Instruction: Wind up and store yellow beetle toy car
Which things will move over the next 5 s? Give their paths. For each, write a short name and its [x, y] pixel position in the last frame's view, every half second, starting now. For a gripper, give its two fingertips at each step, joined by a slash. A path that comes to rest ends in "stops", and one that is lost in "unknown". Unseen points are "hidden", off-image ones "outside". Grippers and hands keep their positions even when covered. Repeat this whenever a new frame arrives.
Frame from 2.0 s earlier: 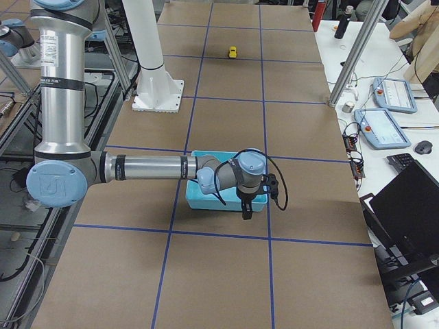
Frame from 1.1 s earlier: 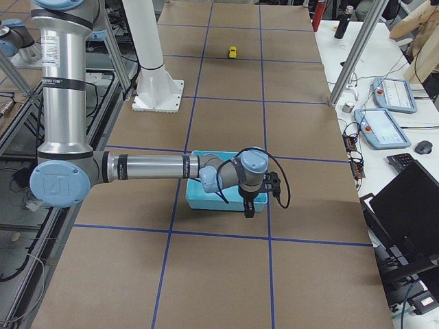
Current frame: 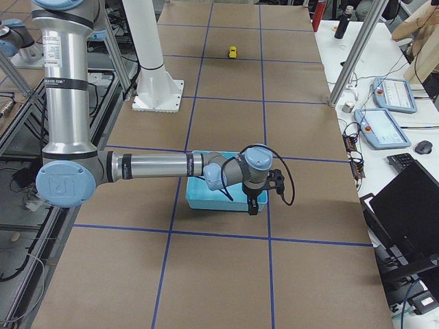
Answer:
robot's left gripper: outside outside [252, 2]/[244, 8] [255, 12]/[242, 15] [245, 31]/[232, 31] [238, 40]/[225, 39] [238, 43]/[225, 41] [240, 48]/[227, 47] [240, 49]/[227, 48] stops
robot's right gripper: [248, 192]/[251, 212] [249, 193]/[251, 214] [246, 198]/[247, 220] [246, 201]/[245, 224] [243, 196]/[239, 219] stops

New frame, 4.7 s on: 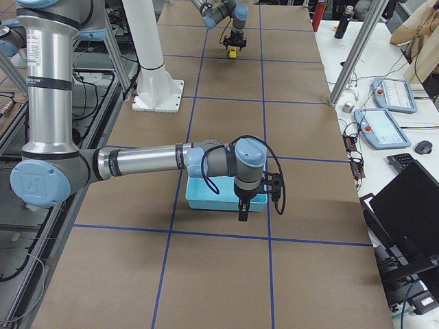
robot's right gripper: [244, 196]/[242, 219] [245, 196]/[243, 218] [246, 195]/[244, 217] [246, 194]/[245, 217] [249, 190]/[248, 212] stops

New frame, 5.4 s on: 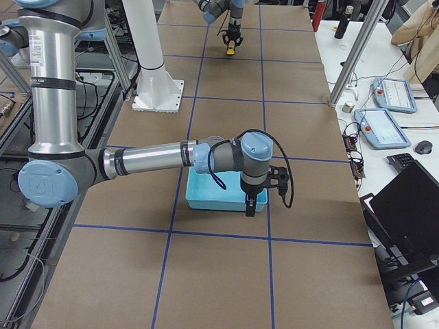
yellow beetle toy car: [230, 49] [229, 47] [229, 45] [229, 43] [230, 40] [229, 39] [228, 40] [228, 42] hidden hidden hidden
robot's left gripper: [234, 51]/[229, 50] [233, 49]/[228, 48] [232, 47]/[227, 46] [234, 45]/[228, 44] [233, 42]/[228, 41] [233, 40]/[227, 39] [233, 38]/[227, 37] [236, 35]/[224, 33] [236, 35]/[224, 33] [240, 34]/[228, 33] [246, 28]/[235, 28]

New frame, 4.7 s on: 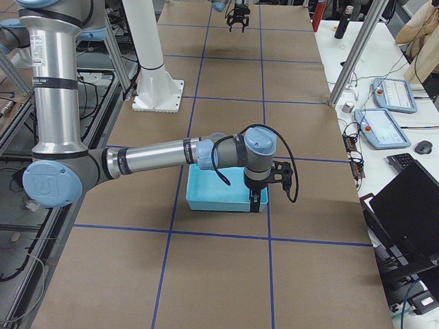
robot's left gripper: [243, 33]/[231, 32] [249, 22]/[238, 23] [252, 9]/[246, 13] [251, 1]/[249, 7] outside/[248, 2] outside stops
robot's right gripper: [254, 188]/[253, 211] [257, 183]/[258, 206] [266, 159]/[270, 180] [261, 135]/[270, 152] [243, 121]/[254, 134] [225, 124]/[239, 134] [213, 133]/[230, 139] [209, 138]/[226, 140] [202, 146]/[219, 148] stops

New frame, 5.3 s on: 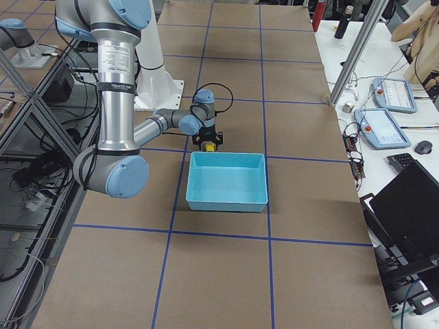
yellow beetle toy car: [210, 149] [212, 142] [213, 135] [215, 129] [222, 149] [227, 169] [224, 184] [224, 187] [225, 190] stops
robot's right gripper: [202, 150]/[217, 150] [205, 150]/[215, 150] [205, 135]/[215, 135] [210, 126]/[220, 126] [215, 143]/[226, 143] [222, 167]/[232, 167] [219, 181]/[229, 181] [218, 183]/[229, 184] [219, 186]/[229, 187] [216, 184]/[230, 184] [219, 180]/[240, 184]

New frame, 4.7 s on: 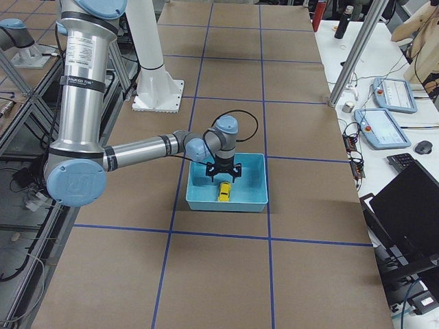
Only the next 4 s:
robot's right gripper: [214, 181]/[234, 182] [223, 184]/[244, 191] [225, 205]/[239, 224] [227, 216]/[228, 241] [235, 220]/[225, 244] [240, 234]/[231, 259] [244, 222]/[239, 247] [255, 203]/[251, 226] [254, 201]/[250, 224]

